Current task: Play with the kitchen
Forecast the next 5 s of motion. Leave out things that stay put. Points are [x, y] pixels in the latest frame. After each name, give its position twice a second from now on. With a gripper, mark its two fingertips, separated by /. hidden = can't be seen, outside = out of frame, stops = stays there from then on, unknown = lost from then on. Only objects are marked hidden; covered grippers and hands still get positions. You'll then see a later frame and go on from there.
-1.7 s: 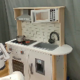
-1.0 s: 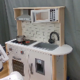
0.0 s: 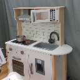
white oven door with window: [18, 69] [18, 69] [18, 69] [18, 69] [18, 69] [18, 69] [18, 69] [18, 69] [18, 69] [17, 69] [15, 70]
white robot gripper: [3, 49]/[7, 57] [3, 50]/[7, 59] [5, 51]/[8, 59] [9, 52]/[10, 60] [13, 54]/[14, 63] [17, 55]/[17, 64] [19, 55]/[19, 64] [19, 55]/[19, 63] [19, 57]/[19, 61] [18, 59]/[18, 60] [15, 60]/[15, 61]

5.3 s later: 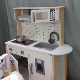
white oven door with window: [14, 70] [11, 71] [11, 71] stops
white robot gripper: [13, 61]/[13, 62] [10, 61]/[11, 62] [9, 61]/[10, 64] [9, 61]/[10, 67] [7, 58]/[9, 65] [5, 53]/[7, 62] [2, 50]/[5, 58] [0, 47]/[4, 56] [0, 45]/[4, 54] [0, 44]/[4, 53] [1, 42]/[5, 52]

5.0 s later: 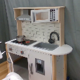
white robot gripper: [1, 42]/[5, 52] [4, 43]/[7, 52] [7, 43]/[9, 52] [7, 45]/[10, 53] [8, 45]/[10, 52] [10, 47]/[11, 55] [12, 50]/[13, 58] [14, 52]/[14, 59] [16, 53]/[16, 60] [17, 54]/[17, 60] [17, 54]/[18, 60]

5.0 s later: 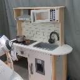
white robot gripper: [17, 54]/[18, 60] [17, 53]/[18, 60] [17, 53]/[18, 60] [17, 53]/[18, 60] [16, 53]/[18, 60] [15, 54]/[18, 60] [14, 54]/[17, 61] [13, 55]/[16, 62] [11, 56]/[14, 63] [10, 56]/[12, 64] [8, 56]/[10, 64]

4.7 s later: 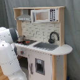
white robot gripper: [9, 56]/[11, 64] [7, 56]/[10, 64] [7, 56]/[9, 63] [7, 56]/[9, 63] [7, 55]/[9, 62] [9, 55]/[10, 62] [10, 54]/[11, 61] [11, 54]/[12, 60] [12, 53]/[13, 59] [13, 52]/[13, 58] [14, 50]/[14, 56]

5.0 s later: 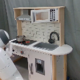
white robot gripper: [14, 50]/[14, 56] [13, 48]/[13, 54] [12, 46]/[13, 52] [11, 44]/[12, 49] [9, 42]/[11, 46] [7, 39]/[9, 43] [6, 39]/[8, 43] [5, 39]/[8, 44] [4, 40]/[8, 44] [4, 41]/[8, 45] [3, 41]/[9, 46]

